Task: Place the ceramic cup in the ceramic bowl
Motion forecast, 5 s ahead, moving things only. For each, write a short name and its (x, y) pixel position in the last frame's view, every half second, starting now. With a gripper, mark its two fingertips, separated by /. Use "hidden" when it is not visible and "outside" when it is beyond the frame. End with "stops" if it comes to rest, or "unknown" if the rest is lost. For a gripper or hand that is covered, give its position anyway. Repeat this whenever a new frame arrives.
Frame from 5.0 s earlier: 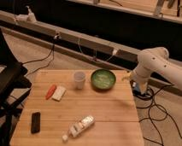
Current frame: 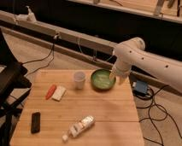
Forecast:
robot's right gripper: (112, 80)/(123, 85) (110, 74)/(127, 82) (101, 73)/(116, 84) (89, 75)/(99, 83) (89, 74)/(97, 81) (84, 73)/(93, 79) (78, 73)/(87, 79) (80, 71)/(92, 79) (80, 69)/(95, 79) (82, 73)/(95, 84) (84, 76)/(92, 83)

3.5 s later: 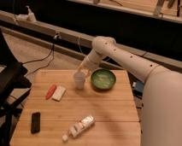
robot's right gripper: (80, 71)/(92, 79) (80, 69)/(95, 79) (82, 73)/(95, 84) (84, 76)/(92, 83) (83, 79)/(91, 85) (82, 78)/(90, 84) (82, 78)/(90, 84) (86, 77)/(93, 82) (84, 77)/(92, 83) (84, 76)/(93, 82) (84, 75)/(92, 81)

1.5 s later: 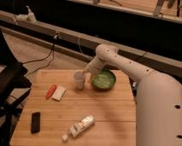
robot's right gripper: (84, 76)/(92, 83) (83, 79)/(91, 85) (82, 78)/(90, 84) (82, 78)/(90, 84) (86, 77)/(93, 82) (84, 77)/(92, 83) (84, 76)/(93, 82) (84, 75)/(92, 81) (87, 76)/(93, 80) (87, 78)/(88, 78) (83, 75)/(91, 80)

